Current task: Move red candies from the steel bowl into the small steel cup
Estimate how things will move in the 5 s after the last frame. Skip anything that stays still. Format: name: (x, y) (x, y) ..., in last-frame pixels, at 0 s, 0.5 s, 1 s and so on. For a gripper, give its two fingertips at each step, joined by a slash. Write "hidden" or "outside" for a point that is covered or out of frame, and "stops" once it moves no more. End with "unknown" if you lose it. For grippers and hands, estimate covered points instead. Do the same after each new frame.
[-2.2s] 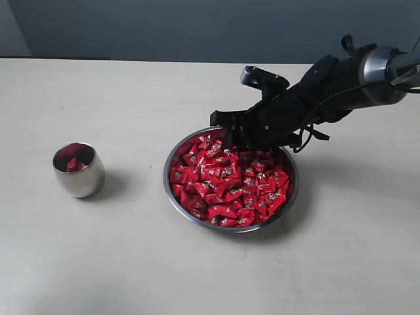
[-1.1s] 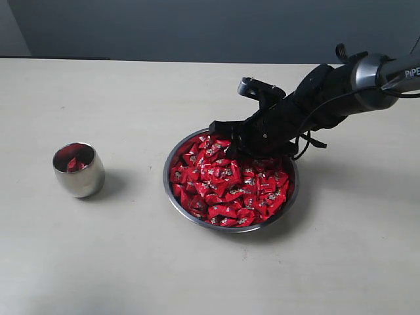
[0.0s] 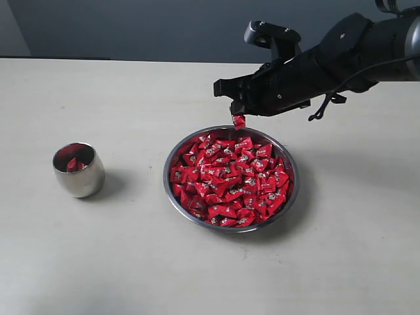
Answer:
red wrapped candy: (239, 121) (198, 116) (146, 112) (98, 120) (68, 138) (64, 143) (63, 148) (73, 165) stops
robot's right gripper: (232, 110)/(233, 110) (221, 103)/(221, 103) (151, 89)/(151, 89) (78, 105)/(78, 104) (55, 135)/(55, 134) (51, 132)/(52, 132) (52, 140)/(52, 140) (44, 149)/(60, 131) (66, 140)/(78, 127) (73, 108)/(73, 108) (134, 96)/(134, 96)

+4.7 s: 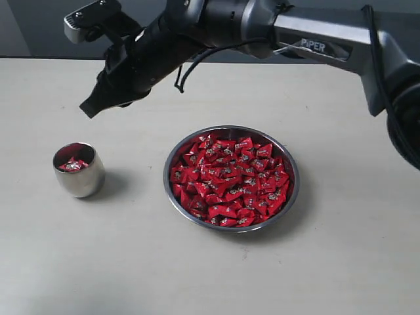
robot's right gripper: (93, 103)/(93, 103) (171, 101)/(171, 101) (245, 133)/(245, 133) (246, 132)/(246, 132) (242, 146)/(242, 146) (253, 167)/(270, 162) (259, 162)/(277, 163) (253, 163)/(271, 165) (253, 165)/(271, 168) (251, 164)/(266, 166) (251, 166)/(265, 168)

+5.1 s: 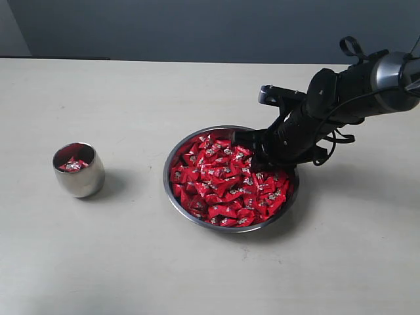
red wrapped candy: (257, 167) (256, 165) (254, 158) (251, 144) (247, 129) (195, 106) (114, 123) (78, 144) (70, 152) (81, 156) (81, 156)
red wrapped candy: (241, 150) (241, 149) (240, 147) (241, 143) (241, 139) stops
robot's right gripper: (251, 166)/(265, 168) (258, 164)/(258, 164) (257, 150)/(257, 150) (258, 136)/(258, 136) (253, 131)/(253, 131) (201, 102)/(201, 102) (118, 120)/(119, 120) (73, 143)/(73, 143) (73, 145)/(73, 145) (68, 147)/(79, 141) (66, 148)/(84, 137)

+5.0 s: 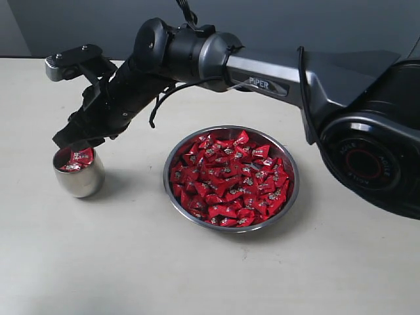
robot's right gripper: (66, 148)/(84, 137) (93, 106)/(96, 104) (154, 84)/(154, 84) (216, 103)/(216, 103) (277, 121)/(277, 121) (233, 131)/(233, 131) (238, 133)/(239, 133) (235, 129)/(250, 126) (235, 140)/(251, 138) (236, 151)/(251, 149) (241, 148)/(256, 145)

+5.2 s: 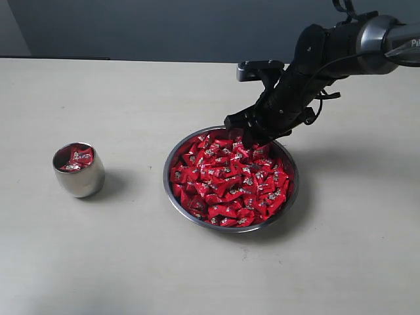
robot's right gripper: (243, 146)/(258, 144) (241, 146)/(256, 144) (239, 144)/(255, 142) (239, 143)/(254, 141) (239, 143)/(254, 141) (238, 143)/(254, 141) (234, 145)/(250, 145) (232, 148)/(247, 148) (231, 148)/(246, 147) (226, 139)/(241, 138) (232, 140)/(237, 140)

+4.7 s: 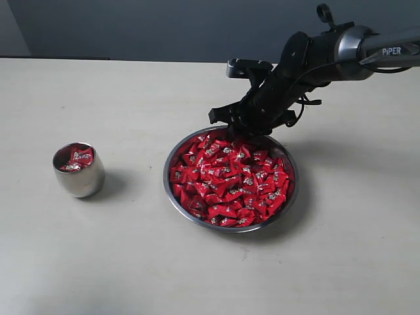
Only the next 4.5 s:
red wrapped candy: (237, 143) (237, 144) (236, 141) (236, 127) (156, 133) (97, 145) (63, 154) (67, 157) (64, 154) (64, 154)
robot's right gripper: (226, 139)/(241, 139) (235, 140)/(236, 140) (235, 139)/(236, 139) (233, 121)/(233, 121) (156, 126)/(156, 126) (53, 136)/(53, 136) (57, 145)/(58, 145) (45, 149)/(70, 138) (51, 113)/(65, 106) (95, 94)/(95, 94)

